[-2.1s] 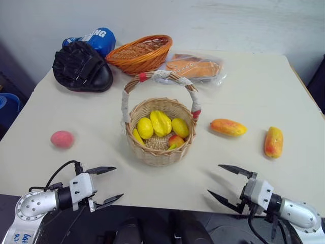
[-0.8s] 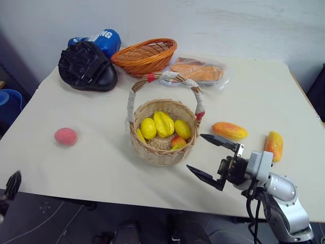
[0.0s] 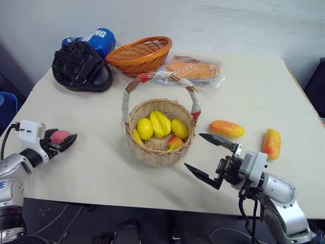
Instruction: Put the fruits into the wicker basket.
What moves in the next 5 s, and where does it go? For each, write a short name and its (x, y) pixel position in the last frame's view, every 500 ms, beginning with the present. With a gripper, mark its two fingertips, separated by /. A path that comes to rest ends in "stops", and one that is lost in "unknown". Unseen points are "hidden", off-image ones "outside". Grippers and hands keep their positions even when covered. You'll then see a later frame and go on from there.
pink peach: (61, 139) (89, 131) (160, 126) (154, 140) (152, 141) (151, 141) (152, 141) (147, 141) (151, 142) stops
orange-yellow mango: (226, 129) (229, 130) (230, 129) (229, 129) (225, 127) (225, 128) (228, 130) (202, 135) (162, 118) (170, 119) (169, 119)
wicker basket with handle: (160, 125) (162, 125) (162, 125) (162, 124) (158, 124) (157, 124) (159, 124) (152, 124) (156, 124) (159, 123) (156, 124)
left gripper: (59, 129)/(77, 134) (90, 120)/(101, 127) (168, 111)/(174, 129) (156, 115)/(163, 141) (95, 130)/(99, 155) (112, 131)/(114, 157) (125, 129)/(127, 157) (121, 128)/(126, 154) (118, 125)/(124, 149) (130, 126)/(134, 152) (150, 130)/(151, 160)
right gripper: (199, 134)/(184, 163) (220, 132)/(200, 155) (240, 137)/(217, 155) (268, 147)/(240, 164) (277, 164)/(253, 180) (252, 135)/(236, 153) (235, 128)/(225, 144) (204, 126)/(196, 147) (168, 118)/(156, 140) (214, 144)/(201, 164) (309, 186)/(279, 191)

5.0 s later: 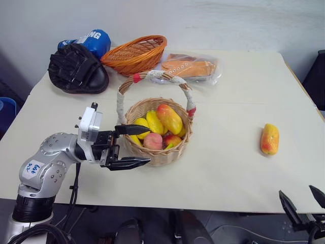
pink peach: (153, 142) (154, 142) (155, 142) (153, 142) (154, 141) (160, 139) (156, 138) (165, 140) (205, 128) (262, 111) (280, 115)
orange-yellow mango: (169, 119) (170, 119) (171, 119) (169, 119) (169, 119) (171, 119) (167, 118) (178, 122) (226, 119) (288, 112) (306, 119)
yellow-red mango: (270, 139) (271, 139) (273, 140) (252, 135) (179, 137) (151, 140) (149, 141) (156, 142) (194, 124) (253, 98) (275, 101)
wicker basket with handle: (156, 124) (157, 124) (159, 124) (156, 124) (155, 124) (159, 124) (154, 124) (165, 125) (213, 115) (275, 100) (290, 108)
left gripper: (150, 130)/(151, 160) (150, 130)/(151, 159) (149, 130)/(152, 159) (142, 131)/(146, 160) (123, 134)/(129, 158) (120, 133)/(128, 157) (113, 128)/(122, 151) (121, 128)/(128, 151) (135, 122)/(141, 146) (147, 115)/(151, 139) (149, 115)/(152, 140)
right gripper: (309, 186)/(279, 191) (292, 167)/(271, 171) (273, 140)/(263, 144) (251, 134)/(244, 141) (186, 129)/(178, 150) (166, 117)/(157, 141) (198, 104)/(192, 127) (181, 109)/(179, 122) (231, 110)/(229, 114) (300, 103)/(290, 108) (324, 115)/(299, 126)

